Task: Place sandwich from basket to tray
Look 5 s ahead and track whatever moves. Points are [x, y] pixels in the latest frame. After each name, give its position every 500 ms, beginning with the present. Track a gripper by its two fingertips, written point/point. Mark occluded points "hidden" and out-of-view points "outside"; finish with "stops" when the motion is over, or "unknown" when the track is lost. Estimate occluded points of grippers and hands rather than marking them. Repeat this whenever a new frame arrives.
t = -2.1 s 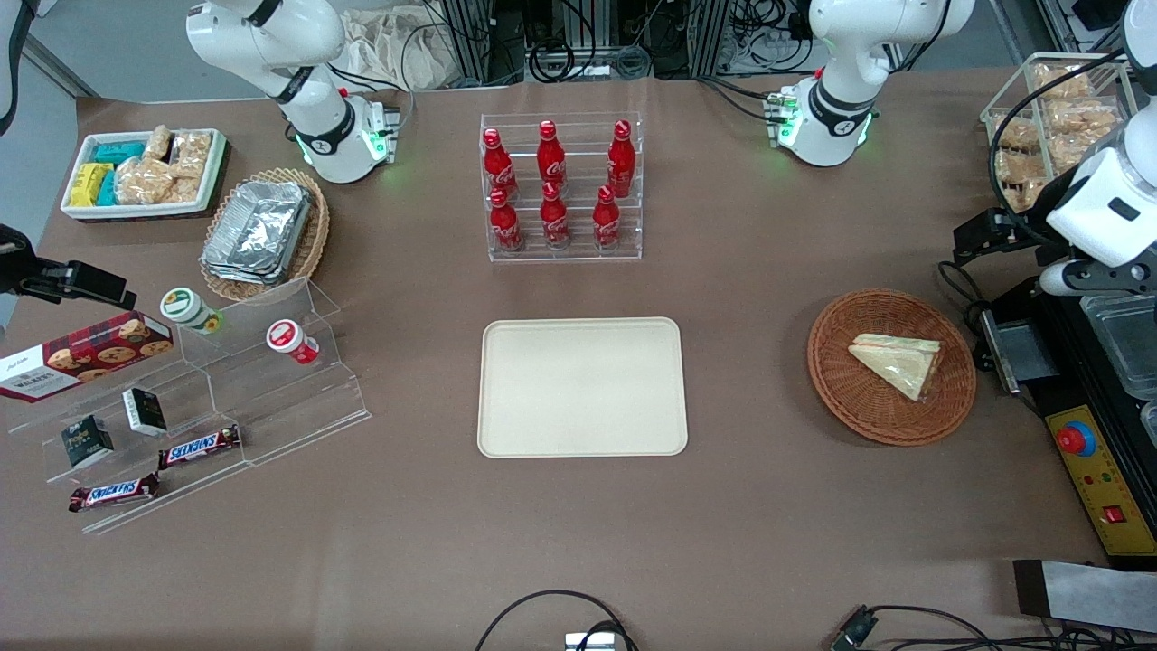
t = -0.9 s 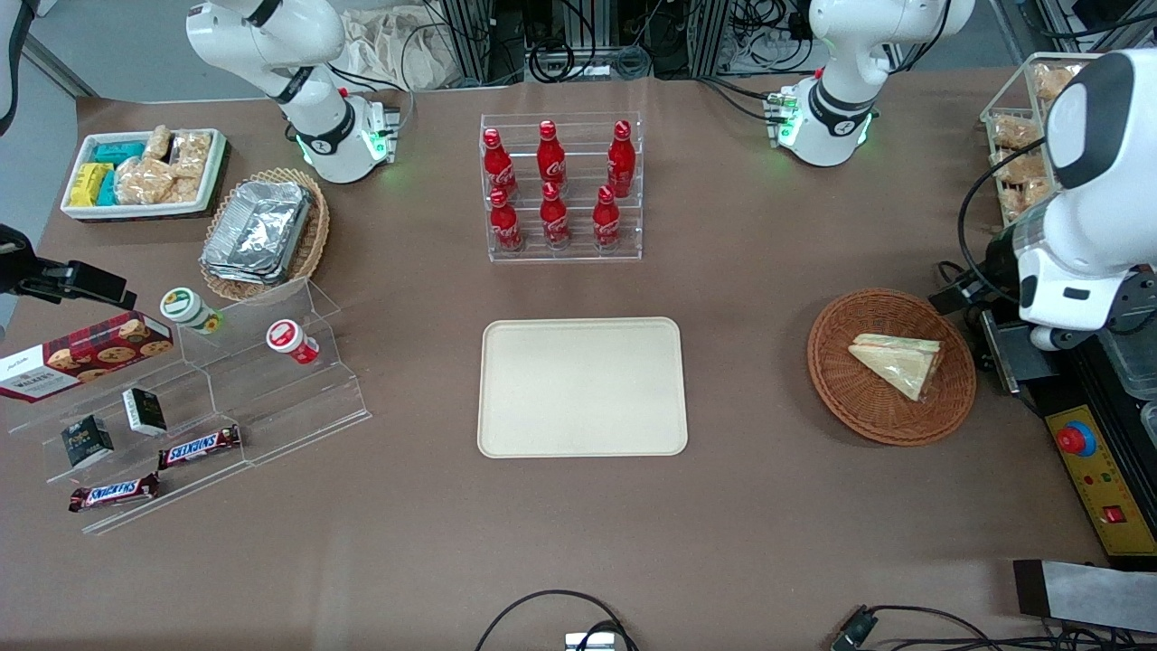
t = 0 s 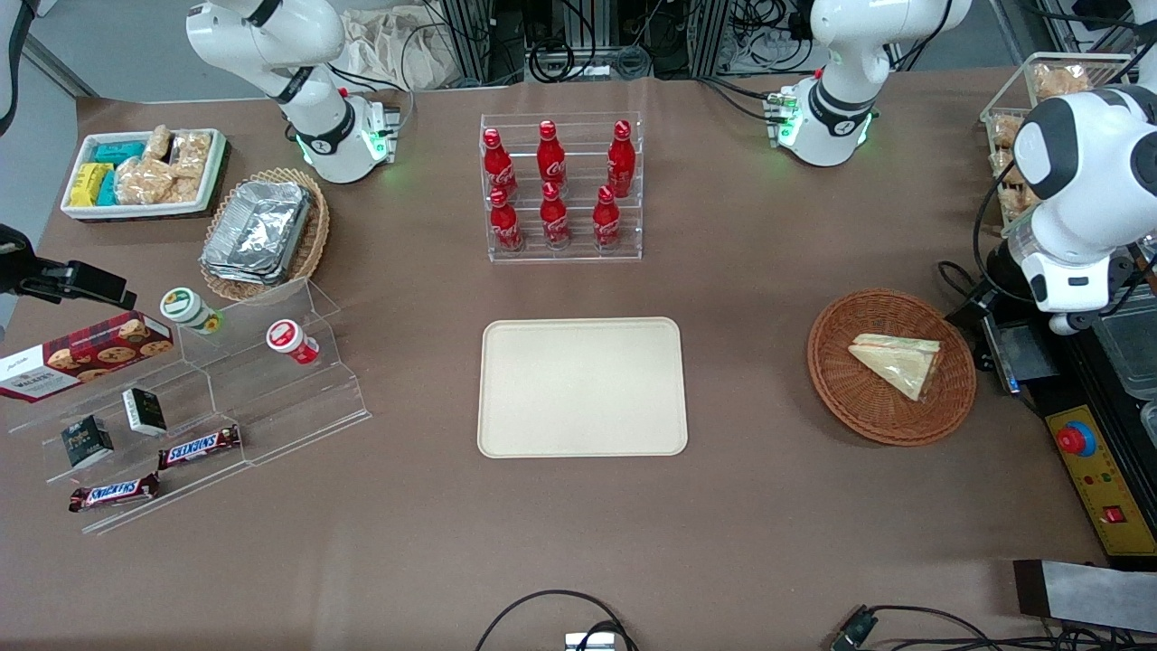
wrapped triangular sandwich: [899, 363] [899, 363] [899, 363] [899, 363] [899, 363] [897, 363] [895, 363] [893, 361] [874, 341] [824, 329] [773, 320]
gripper: [952, 320]/[984, 282] [940, 328]/[967, 292] [934, 343]/[960, 307] [924, 359]/[948, 324] [914, 371]/[937, 337] [909, 372]/[927, 342] [903, 366]/[910, 355] [904, 362]/[909, 355] [904, 332]/[912, 328] [839, 321]/[848, 319] [769, 309]/[778, 308]

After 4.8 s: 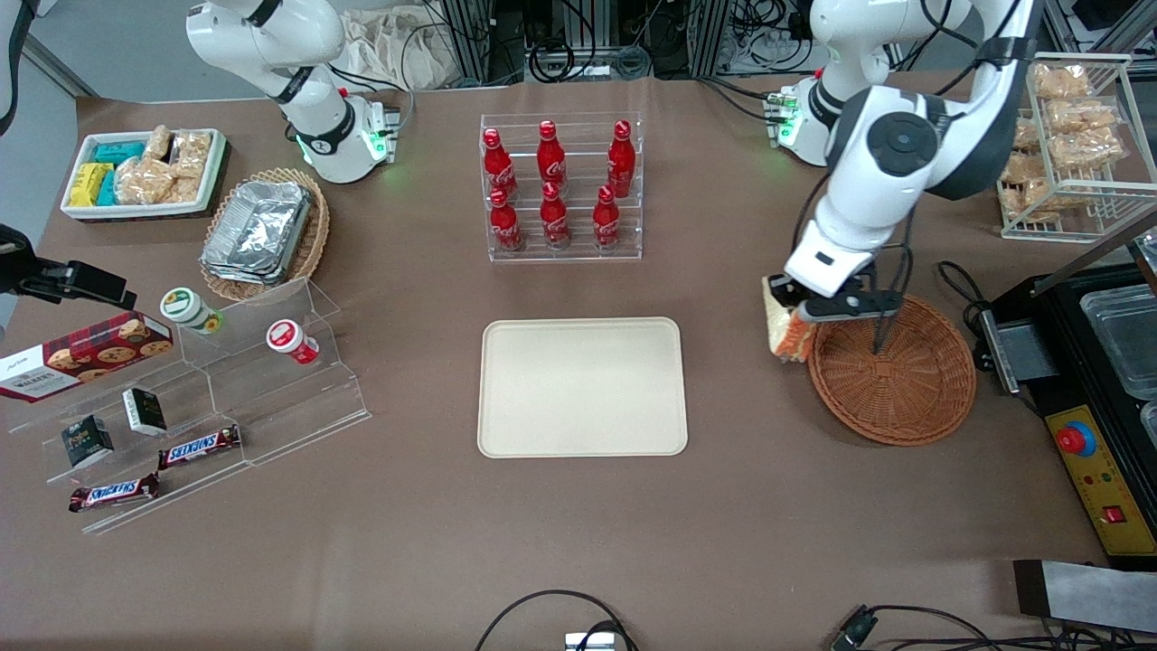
wrapped triangular sandwich: [788, 320] [737, 320] [695, 337] [669, 348] [653, 356] [648, 359] [647, 359] [645, 360] hidden [645, 360] [645, 360]
gripper: [792, 313]/[801, 312] [739, 308]/[749, 308] [692, 327]/[702, 327] [665, 342]/[674, 341] [649, 353]/[657, 352] [641, 354]/[649, 354] [638, 358]/[653, 358] [628, 365]/[665, 362] [636, 382]/[675, 376] [667, 396]/[715, 377] [734, 403]/[788, 372]

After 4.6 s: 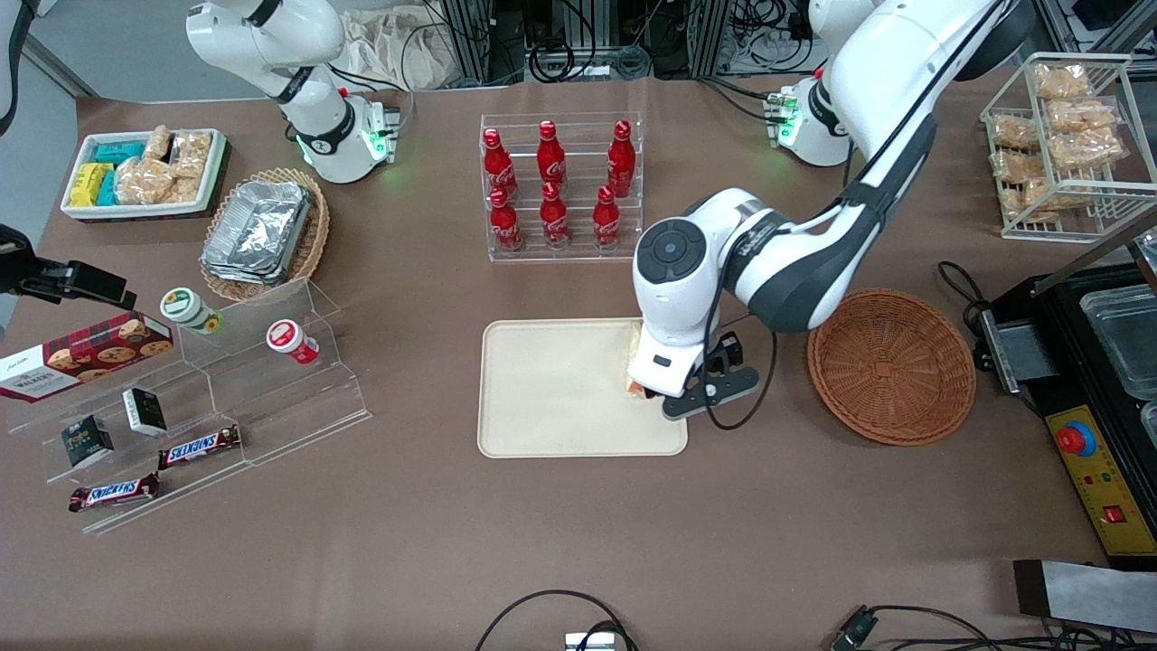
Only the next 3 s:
gripper: [670, 396]/[720, 377] [743, 403]/[798, 372] [807, 392]/[866, 362] [845, 384]/[908, 360] [941, 358]/[1012, 342] [993, 305]/[1072, 299] [987, 256]/[1066, 253]

